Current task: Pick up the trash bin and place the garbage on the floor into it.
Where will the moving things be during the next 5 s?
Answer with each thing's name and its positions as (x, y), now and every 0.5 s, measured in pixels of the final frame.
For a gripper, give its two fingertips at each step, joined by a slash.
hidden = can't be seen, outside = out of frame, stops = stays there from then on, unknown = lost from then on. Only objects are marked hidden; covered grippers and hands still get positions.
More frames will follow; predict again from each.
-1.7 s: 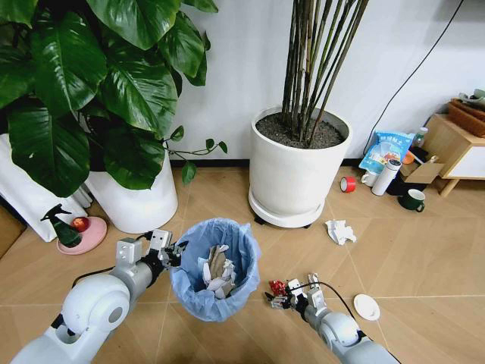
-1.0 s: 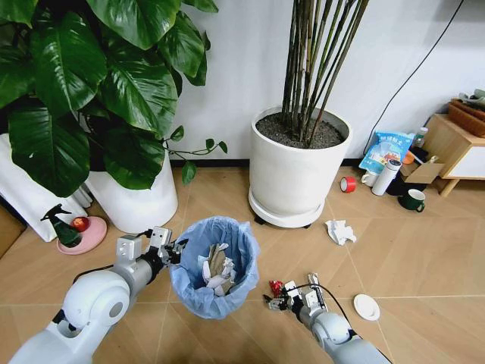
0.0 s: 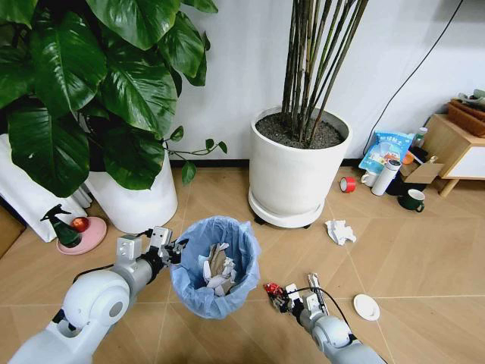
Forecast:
trash bin with blue liner: (215, 267) (216, 269) (218, 266) (221, 261) (223, 258) (226, 255) (226, 255) (225, 257) (223, 259) stops
red snack wrapper: (274, 290) (292, 259) (293, 218) (276, 209) (254, 226) (232, 242) (222, 250) (222, 252) (220, 255) stops
robot's left gripper: (186, 242)/(186, 242) (188, 242)/(188, 242) (189, 239)/(189, 239) (206, 229)/(206, 229) (211, 226)/(211, 226) (206, 227)/(206, 227) (196, 233)/(196, 233) stops
robot's right gripper: (278, 291)/(270, 295) (295, 264)/(289, 267) (294, 211)/(287, 214) (259, 180)/(251, 184) (240, 203)/(230, 209) (252, 197)/(229, 211) (310, 208)/(285, 217) (333, 269)/(310, 273) (325, 296)/(302, 297) (319, 297)/(305, 296) (313, 297)/(311, 297)

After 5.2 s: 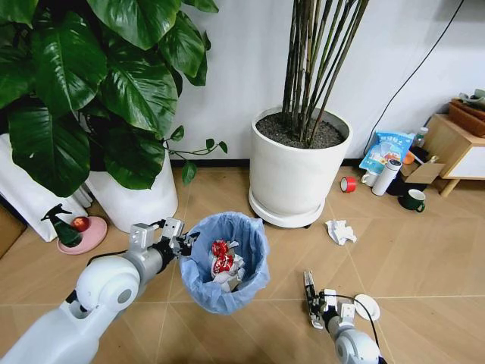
long black-and-white wrapper: (312, 300) (301, 231) (289, 162) (264, 168) (236, 193) (226, 215) (229, 234) (232, 245) (235, 246) stops
robot's right gripper: (312, 294)/(312, 294) (312, 225)/(312, 225) (298, 156)/(298, 156) (251, 169)/(251, 169) (226, 196)/(225, 196) (234, 196)/(220, 205) (296, 186)/(269, 194) (358, 239)/(330, 238) (400, 285)/(370, 278) (401, 315)/(372, 307) (395, 318)/(367, 308)

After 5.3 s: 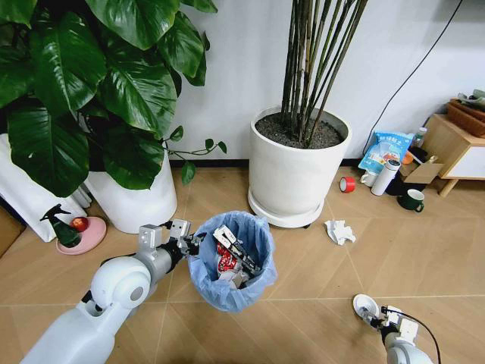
white round lid: (367, 307) (368, 307) (368, 296) (354, 253) (302, 238) (250, 224) (230, 221) (249, 243) (246, 243) stops
robot's right gripper: (389, 319)/(365, 309) (377, 317)/(367, 312) (374, 306)/(374, 306) (371, 244)/(371, 244) (311, 185)/(311, 185) (246, 201)/(246, 201) (239, 211)/(231, 216) (254, 203)/(232, 215) (301, 188)/(274, 195) (330, 205)/(300, 209) (345, 214)/(315, 217)

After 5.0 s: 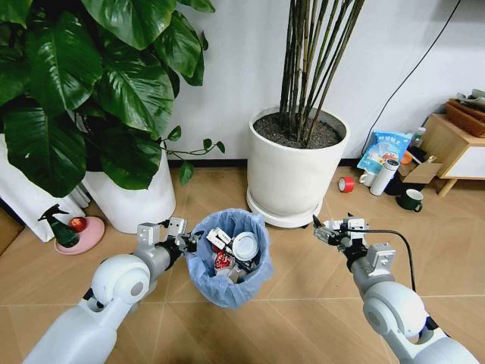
crumpled white paper: (339, 232) (323, 232) (307, 233) (301, 237) (304, 249) (304, 249) (304, 249) (304, 249) (303, 248) (303, 249) (309, 246)
robot's right gripper: (345, 214)/(315, 217) (341, 216)/(312, 218) (340, 218)/(311, 219) (339, 219)/(310, 220) (340, 231)/(313, 232) (332, 245)/(310, 248) (325, 249)/(306, 254) (312, 243)/(294, 248) (307, 245)/(293, 248) (303, 248)/(299, 249) (304, 247)/(304, 247)

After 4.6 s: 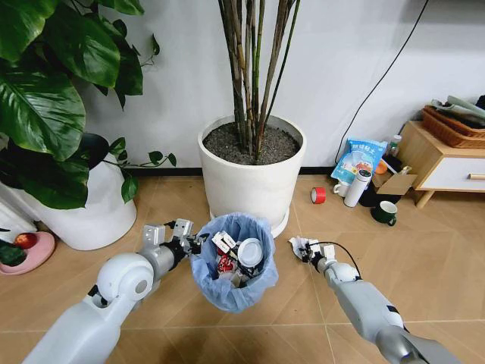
trash bin with blue liner: (234, 262) (233, 262) (230, 262) (233, 260) (237, 257) (241, 254) (239, 254) (237, 254) (236, 254) stops
red snack wrapper: (225, 262) (224, 262) (221, 263) (224, 260) (228, 256) (232, 253) (230, 253) (227, 254) (225, 254) stops
long black-and-white wrapper: (236, 254) (236, 254) (231, 255) (235, 252) (239, 249) (242, 246) (241, 246) (239, 246) (237, 246) stops
white round lid: (250, 253) (249, 253) (246, 253) (249, 250) (253, 247) (256, 244) hidden hidden hidden hidden hidden
crumpled white paper: (303, 249) (310, 246) (338, 203) (305, 207) (272, 211) (239, 215) (240, 226) (241, 238) (242, 249) stops
robot's left gripper: (207, 236)/(207, 236) (206, 236)/(207, 236) (203, 237)/(203, 237) (203, 235)/(203, 235) (211, 231)/(212, 231) (213, 228)/(214, 228) (214, 227)/(214, 227) (213, 228)/(213, 228) (207, 230)/(207, 230) stops
robot's right gripper: (302, 248)/(300, 249) (308, 246)/(308, 246) (334, 207)/(334, 207) (299, 175)/(298, 175) (251, 206)/(251, 206) (240, 217)/(237, 220) (248, 214)/(233, 228) (260, 205)/(236, 224) (314, 184)/(284, 192) (320, 193)/(290, 200) (317, 194)/(287, 201)

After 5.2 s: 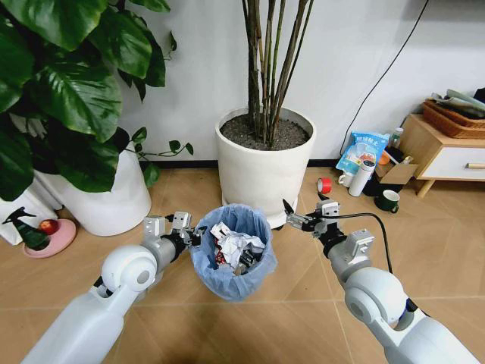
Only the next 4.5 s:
robot's right gripper: (316, 194)/(286, 201) (314, 195)/(284, 202) (313, 196)/(284, 203) (313, 198)/(283, 205) (313, 199)/(284, 206) (313, 200)/(284, 207) (313, 204)/(284, 211) (316, 205)/(287, 212) (318, 207)/(289, 213) (323, 209)/(293, 215)

